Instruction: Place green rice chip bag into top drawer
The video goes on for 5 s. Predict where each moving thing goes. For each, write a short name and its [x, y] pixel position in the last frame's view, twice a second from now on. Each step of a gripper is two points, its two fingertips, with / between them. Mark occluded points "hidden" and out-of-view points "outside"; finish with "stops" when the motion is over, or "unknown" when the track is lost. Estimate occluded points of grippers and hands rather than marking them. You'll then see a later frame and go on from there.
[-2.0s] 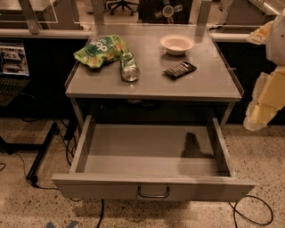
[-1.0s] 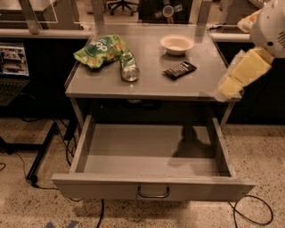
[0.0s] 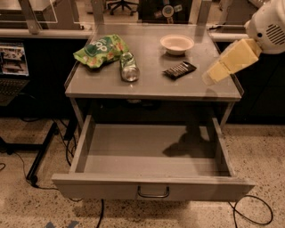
robot gripper with yellow fingers: [207, 81]/[245, 28] [181, 69]/[218, 28] [162, 57]/[193, 24] [143, 53]/[174, 24] [126, 54]/[155, 26] [115, 56]/[143, 28] [109, 56]/[137, 30] [97, 52]/[124, 28] [89, 53]/[116, 30] [85, 57]/[110, 34] [83, 65]/[105, 41]

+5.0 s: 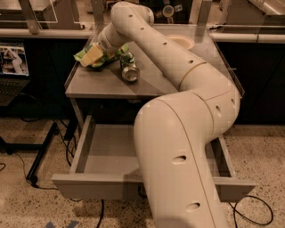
green rice chip bag: [102, 52] [101, 52] [100, 51] [100, 51] [99, 50] [91, 39] [82, 27] [87, 25] [92, 23] [107, 39] [114, 53]
robot gripper with yellow fingers: [83, 65]/[105, 41] [85, 63]/[101, 45] [88, 59]/[97, 49] [88, 58]/[97, 48] [89, 57]/[96, 48] [84, 43]/[92, 34] [79, 28]/[87, 20] [85, 24]/[94, 15] [92, 20]/[101, 11] [106, 40]/[114, 25] [112, 53]/[118, 37]

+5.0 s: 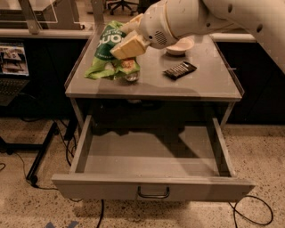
green rice chip bag: [114, 53] [109, 57] [104, 56] [115, 77] [143, 115] [159, 144] [164, 153] [161, 145] [157, 134] [159, 137] [158, 139]
robot gripper with yellow fingers: [112, 53]/[118, 37] [106, 56]/[115, 40] [100, 55]/[113, 38] [108, 77]/[126, 60] [131, 118]/[151, 102] [146, 145]/[166, 132] [151, 153]/[172, 142] [149, 146]/[169, 135] [147, 135]/[166, 124] [150, 136]/[167, 126] [150, 138]/[166, 129]

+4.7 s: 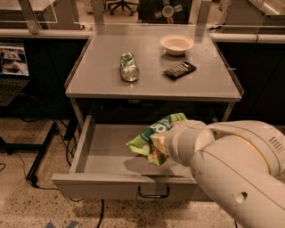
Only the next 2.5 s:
green rice chip bag: [160, 138] [158, 139] [155, 141] [155, 146] stops
robot gripper with yellow fingers: [151, 137]/[168, 128] [150, 138]/[165, 129] [148, 139]/[161, 132] [148, 142]/[160, 136] stops

